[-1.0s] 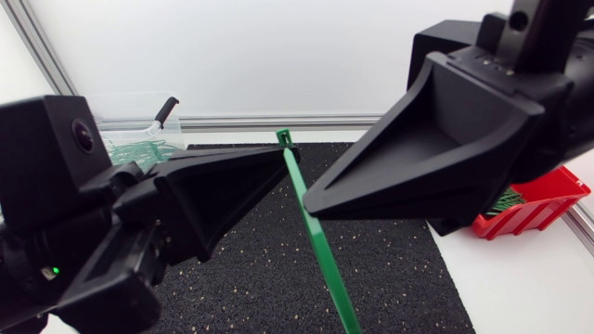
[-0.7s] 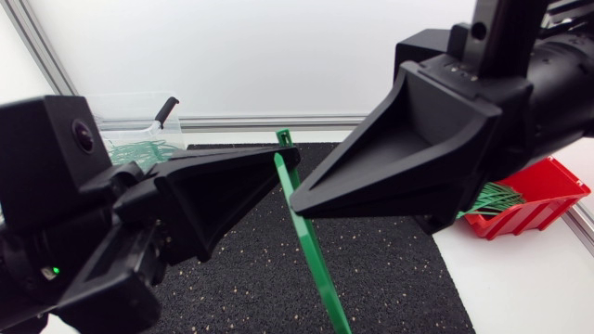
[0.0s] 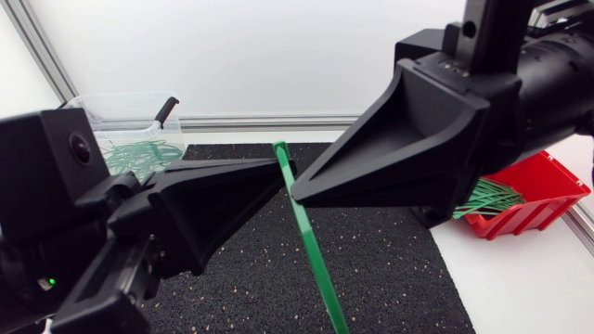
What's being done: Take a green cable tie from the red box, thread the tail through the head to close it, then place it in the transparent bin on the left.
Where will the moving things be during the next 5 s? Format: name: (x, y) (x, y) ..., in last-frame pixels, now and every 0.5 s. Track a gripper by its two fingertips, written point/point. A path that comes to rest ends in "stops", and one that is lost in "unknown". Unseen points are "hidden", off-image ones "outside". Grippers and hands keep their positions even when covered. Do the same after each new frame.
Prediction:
green cable tie: (311, 244) (305, 242) (297, 236) (299, 226) (303, 245) (299, 254) (296, 255) (297, 252) (298, 249) (301, 242) (296, 228)
robot's left gripper: (296, 168)/(297, 169) (292, 172)/(292, 172) (291, 175)/(291, 176) (286, 174)/(287, 175) (291, 202)/(291, 202) (290, 216)/(290, 217) (293, 224)/(293, 225) (297, 220)/(297, 221) (300, 222)/(300, 223) (300, 219)/(301, 220) (308, 228)/(309, 229)
robot's right gripper: (285, 198)/(285, 198) (282, 195)/(282, 195) (269, 168)/(269, 168) (258, 151)/(258, 152) (264, 127)/(281, 171) (272, 126)/(286, 163) (266, 146)/(278, 173) (270, 176)/(280, 193) (275, 195)/(282, 205) (280, 197)/(280, 198) (264, 162)/(264, 162)

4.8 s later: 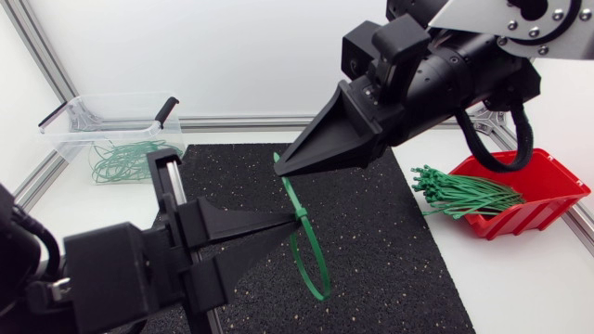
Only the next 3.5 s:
green cable tie: (304, 237) (283, 216) (186, 120) (110, 51) (120, 89) (129, 127) (136, 157) (136, 157)
robot's left gripper: (309, 226)/(309, 227) (285, 207)/(285, 208) (174, 100)/(175, 100) (78, 23)/(79, 23) (97, 92)/(121, 90) (68, 88)/(117, 87) (68, 134)/(122, 134) (54, 169)/(112, 170)
robot's right gripper: (270, 170)/(270, 170) (277, 172)/(286, 185) (314, 181)/(347, 167) (338, 181)/(376, 161) (348, 190)/(387, 167) (407, 157)/(453, 141) (461, 176)/(517, 164) (465, 192)/(521, 185)

